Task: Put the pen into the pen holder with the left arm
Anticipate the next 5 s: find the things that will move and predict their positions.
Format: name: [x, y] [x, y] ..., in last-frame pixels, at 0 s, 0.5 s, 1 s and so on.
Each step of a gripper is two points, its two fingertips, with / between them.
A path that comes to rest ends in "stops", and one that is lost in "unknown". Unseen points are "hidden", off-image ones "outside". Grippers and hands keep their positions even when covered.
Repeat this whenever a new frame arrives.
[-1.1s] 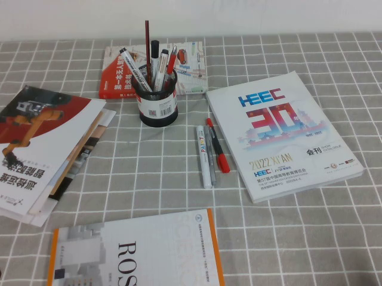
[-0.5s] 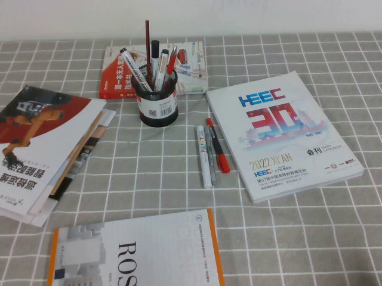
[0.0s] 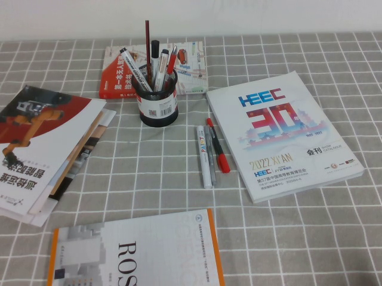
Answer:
white paint marker: [204, 157] [204, 157] [204, 157] [204, 157] [204, 157] [204, 157] [208, 157] [194, 155] [193, 135] [188, 78] [157, 25]
gray pen: [211, 155] [211, 155] [211, 155] [211, 155] [211, 155] [211, 155] [214, 155] [220, 155] stops
robot's left gripper: outside outside [23, 194]/[23, 194] [125, 154]/[125, 154] [196, 149]/[196, 149] [202, 150]/[208, 152] [191, 150]/[208, 153] [188, 153]/[199, 156] [193, 134]/[198, 136] [187, 72]/[194, 75] [154, 29]/[161, 31]

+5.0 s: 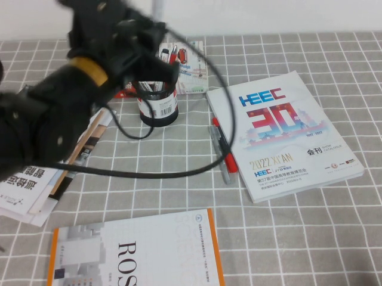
white paint marker: [157, 25] [137, 36] [147, 47] hidden hidden [139, 87] stops
robot's left gripper: [154, 29]/[161, 31] [138, 34]/[144, 35] [150, 50]/[156, 51] [144, 60]/[149, 60] [138, 59]/[154, 60] [120, 31]/[129, 32] [41, 70]/[41, 70] outside [2, 240]/[2, 240] outside outside

